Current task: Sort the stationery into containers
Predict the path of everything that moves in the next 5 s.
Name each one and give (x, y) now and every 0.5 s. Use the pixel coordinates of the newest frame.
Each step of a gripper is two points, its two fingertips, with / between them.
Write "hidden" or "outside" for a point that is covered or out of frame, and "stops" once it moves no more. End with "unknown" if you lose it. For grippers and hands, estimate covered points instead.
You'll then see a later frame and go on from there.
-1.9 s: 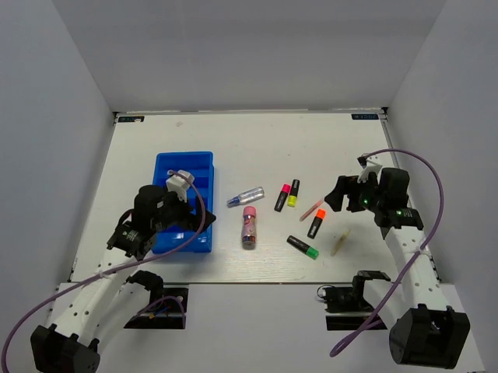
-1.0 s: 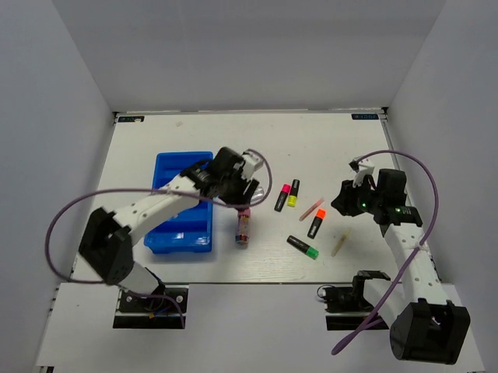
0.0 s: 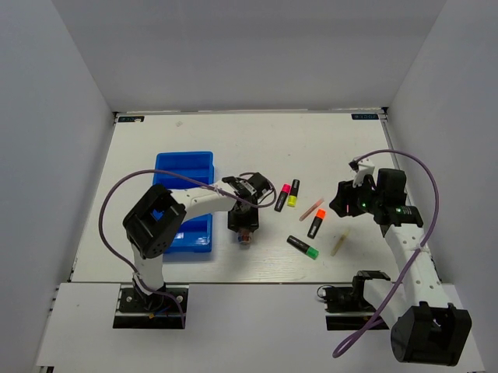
pink-capped tube: (247, 225) (257, 200) (190, 167) (180, 165) (185, 164) (189, 167) stops
robot's left gripper: (239, 231)/(252, 231) (249, 203)/(263, 206) (179, 171)/(191, 178) (176, 164)/(184, 175) (186, 156)/(190, 168) (186, 159)/(190, 171) (180, 145)/(194, 164) (190, 197)/(207, 204) (184, 202)/(206, 212) (181, 200)/(204, 210) (175, 196)/(199, 204)
robot's right gripper: (331, 204)/(343, 200) (326, 206)/(347, 200) (326, 206)/(347, 200) (326, 207)/(346, 201) (326, 207)/(346, 202) (326, 207)/(346, 202) (327, 207)/(342, 201) (292, 189)/(291, 171) (256, 193)/(251, 174) (251, 196)/(248, 188) (253, 196)/(251, 190)

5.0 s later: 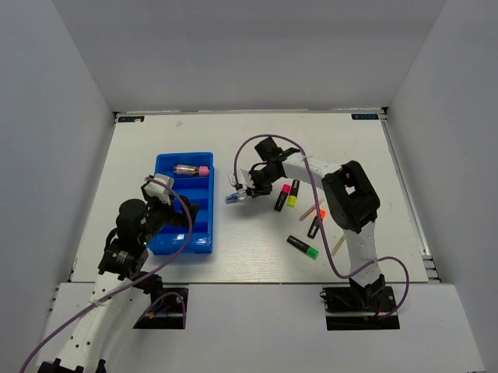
clear bottle with blue cap: (244, 194) (241, 175) (208, 168) (191, 177) (182, 184) (182, 187) stops
robot's left gripper: (175, 196)/(199, 204) (170, 192)/(195, 199) (162, 190)/(188, 195) (160, 191)/(186, 195) (160, 196)/(186, 199) (177, 200)/(177, 200) (210, 194)/(220, 197) (271, 199)/(276, 202) (271, 204)/(282, 209) (274, 201)/(285, 206) (276, 200)/(281, 202)
robot's right gripper: (253, 196)/(251, 190) (265, 183)/(264, 176) (215, 175)/(215, 168) (189, 180)/(190, 173) (189, 189)/(190, 181) (187, 180)/(187, 180) (263, 149)/(263, 149) (318, 191)/(323, 189) (325, 196)/(332, 194) (323, 196)/(331, 194) (322, 195)/(335, 192)

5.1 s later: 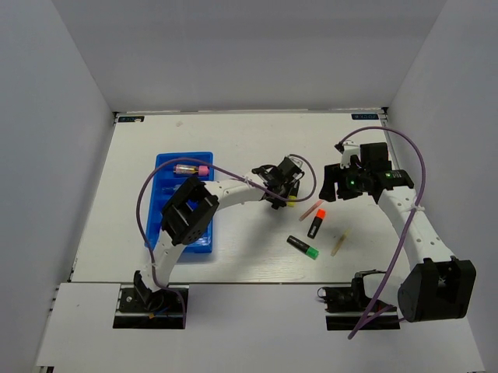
pink highlighter: (280, 196) (265, 190) hidden (181, 199) (188, 207) (185, 206) (183, 218) hidden hidden hidden hidden
yellow highlighter: (293, 193) (293, 193) (293, 193) (293, 193) (293, 193) (293, 193) (293, 193) (293, 193) (294, 193) (293, 192) (252, 170)
robot's left gripper: (275, 200)/(281, 202) (256, 184)/(262, 186) (197, 179)/(203, 184) (172, 196)/(175, 202) (181, 210)/(183, 216) (175, 196)/(184, 217) (195, 184)/(207, 199) (209, 217)/(228, 233) (194, 219)/(218, 234) (188, 218)/(212, 233) (189, 202)/(215, 218)
robot's right gripper: (320, 195)/(336, 192) (318, 196)/(336, 192) (317, 196)/(335, 192) (317, 196)/(334, 192) (316, 197)/(334, 193) (316, 197)/(335, 193) (323, 199)/(323, 199) (287, 189)/(301, 188) (290, 194)/(303, 193) (291, 192)/(297, 192) (255, 172)/(258, 170)

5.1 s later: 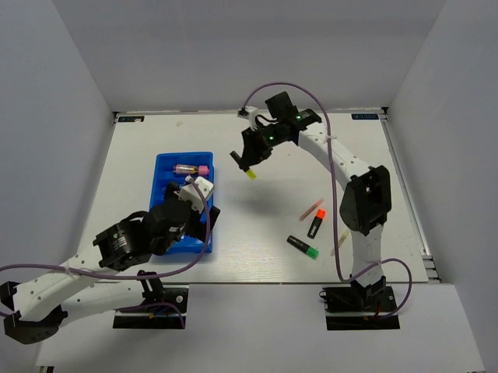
yellow highlighter: (243, 165) (195, 200) hidden hidden hidden hidden hidden hidden hidden hidden hidden
green highlighter: (303, 247) (303, 247) (303, 247) (303, 247) (303, 247) (303, 247) (303, 247) (303, 247) (304, 245) (303, 242) (295, 240)
robot's left gripper: (188, 200)/(214, 217) (191, 191)/(218, 207) (192, 192)/(219, 209) (201, 202)/(210, 207) (238, 221)/(243, 232) (277, 236)/(276, 258) (298, 231)/(297, 250) (304, 233)/(303, 250) (303, 236)/(302, 250) (301, 238)/(301, 245) (295, 237)/(295, 244)
robot's right gripper: (239, 167)/(242, 165) (187, 201)/(188, 197) (187, 200)/(187, 195) (182, 199)/(182, 199) (247, 168)/(260, 156) (312, 207)/(312, 206) (323, 198)/(329, 195) (327, 196)/(333, 193) (329, 195)/(336, 192) stops

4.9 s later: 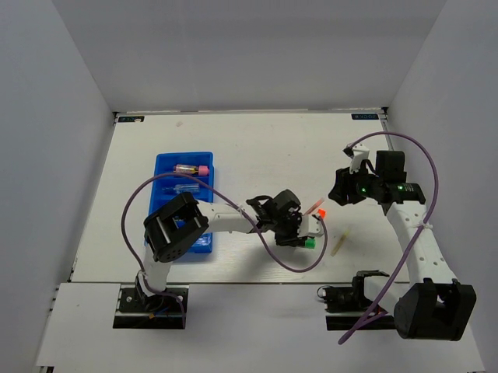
green highlighter: (299, 242) (281, 236) hidden hidden (188, 200) (191, 209) (193, 215) hidden hidden hidden hidden
robot's left gripper: (295, 238)/(295, 245) (279, 233)/(280, 240) (235, 194)/(238, 202) (180, 191)/(184, 197) (183, 199)/(187, 204) (180, 199)/(191, 211) (204, 192)/(208, 196) (205, 215)/(217, 227) stops
robot's right gripper: (329, 195)/(339, 190) (330, 194)/(341, 190) (327, 195)/(339, 190) (326, 196)/(338, 191) (327, 196)/(338, 192) (324, 201)/(337, 196) (325, 234)/(323, 214) (328, 238)/(319, 221) (321, 235)/(312, 218) (320, 235)/(314, 225) (319, 233)/(316, 228)

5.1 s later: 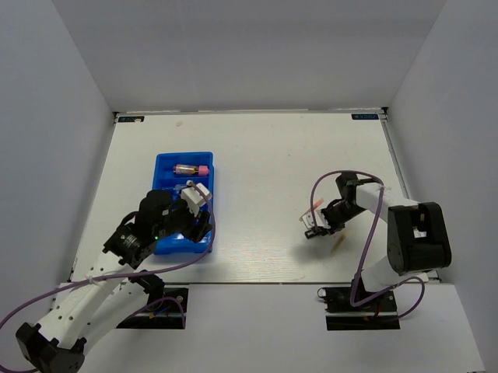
orange highlighter: (321, 230) (291, 194) (240, 179) hidden (192, 205) (187, 216) (187, 216) hidden (187, 216) hidden hidden
robot's left gripper: (202, 212)/(214, 225) (198, 199)/(212, 212) (188, 185)/(204, 196) (187, 186)/(204, 197) (187, 189)/(203, 199) (197, 200)/(197, 200) (228, 205)/(228, 205) (272, 211)/(278, 216) (305, 198)/(313, 206) (307, 205)/(315, 214) (308, 210)/(311, 213)
robot's right gripper: (319, 233)/(316, 228) (286, 197)/(285, 191) (206, 180)/(206, 177) (179, 197)/(180, 193) (188, 212)/(187, 206) (183, 205)/(183, 205) (232, 160)/(240, 151) (316, 186)/(317, 186) (333, 192)/(338, 191) (337, 193)/(342, 191) (338, 192)/(342, 191)

